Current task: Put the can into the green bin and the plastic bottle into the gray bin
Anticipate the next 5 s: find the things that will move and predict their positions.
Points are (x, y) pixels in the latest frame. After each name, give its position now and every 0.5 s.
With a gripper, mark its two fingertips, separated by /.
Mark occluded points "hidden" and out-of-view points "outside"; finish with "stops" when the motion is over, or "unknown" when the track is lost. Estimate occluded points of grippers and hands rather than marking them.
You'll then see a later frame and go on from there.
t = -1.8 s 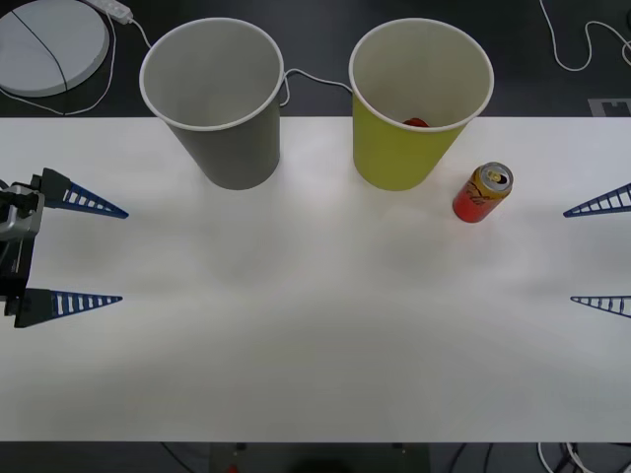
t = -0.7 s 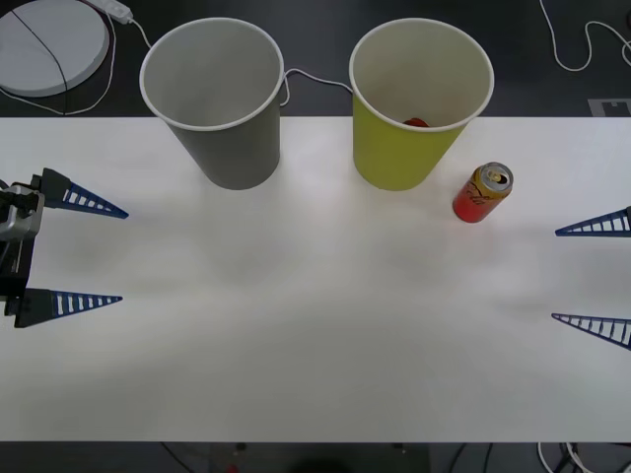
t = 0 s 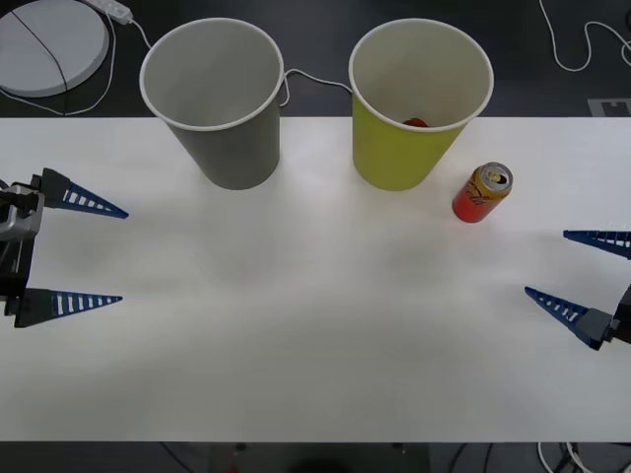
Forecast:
orange and red Coca-Cola can: (483, 192) (483, 192) (483, 192) (483, 192) (483, 192) (483, 192) (483, 190) (483, 187) (485, 192) (496, 203) (506, 215)
robot's right gripper: (529, 291)/(564, 238) (512, 268)/(559, 238) (498, 251)/(550, 232) (480, 233)/(533, 218) (468, 214)/(521, 201) (460, 203)/(513, 191) (452, 193)/(505, 179) (456, 190)/(497, 178) (469, 186)/(482, 182) (470, 195)/(482, 189) (483, 215)/(493, 205)

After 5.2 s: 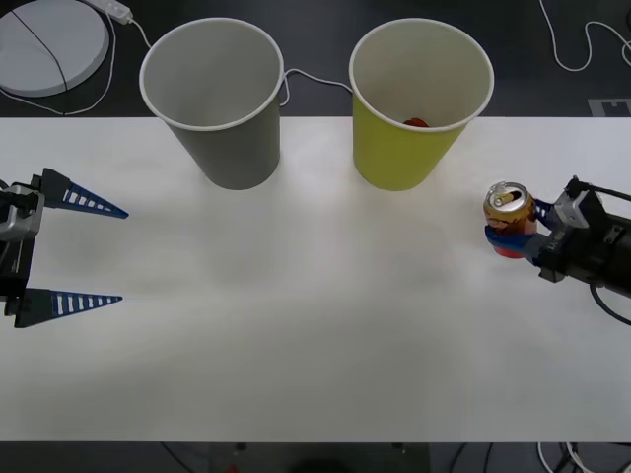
orange and red Coca-Cola can: (510, 220) (541, 226) (572, 214) (583, 136) (555, 84) (510, 45) (471, 44) (438, 73) (406, 106) (388, 119) (385, 112)
robot's right gripper: (488, 223)/(496, 212) (519, 234)/(525, 220) (545, 224)/(550, 209) (554, 149)/(561, 134) (523, 102)/(531, 88) (484, 61)/(492, 51) (448, 60)/(457, 50) (430, 75)/(451, 50) (441, 70)/(477, 28) (503, 59)/(525, 8) (559, 105)/(570, 40)

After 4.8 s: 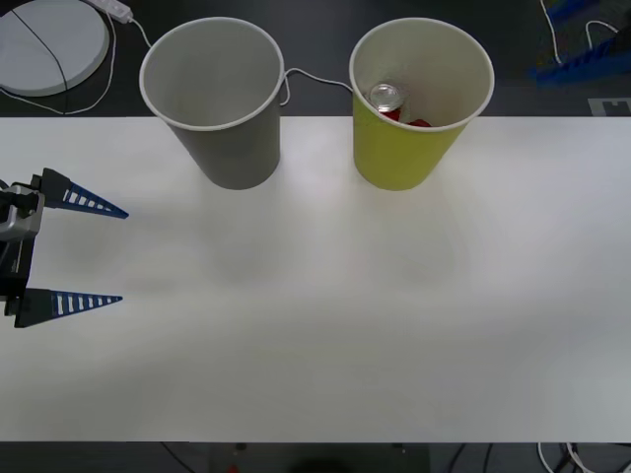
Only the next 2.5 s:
robot's right gripper: (540, 82)/(555, 23) (588, 145)/(591, 66) (608, 227)/(599, 140) (604, 282)/(592, 197) (581, 298)/(574, 216) (569, 313)/(564, 233)

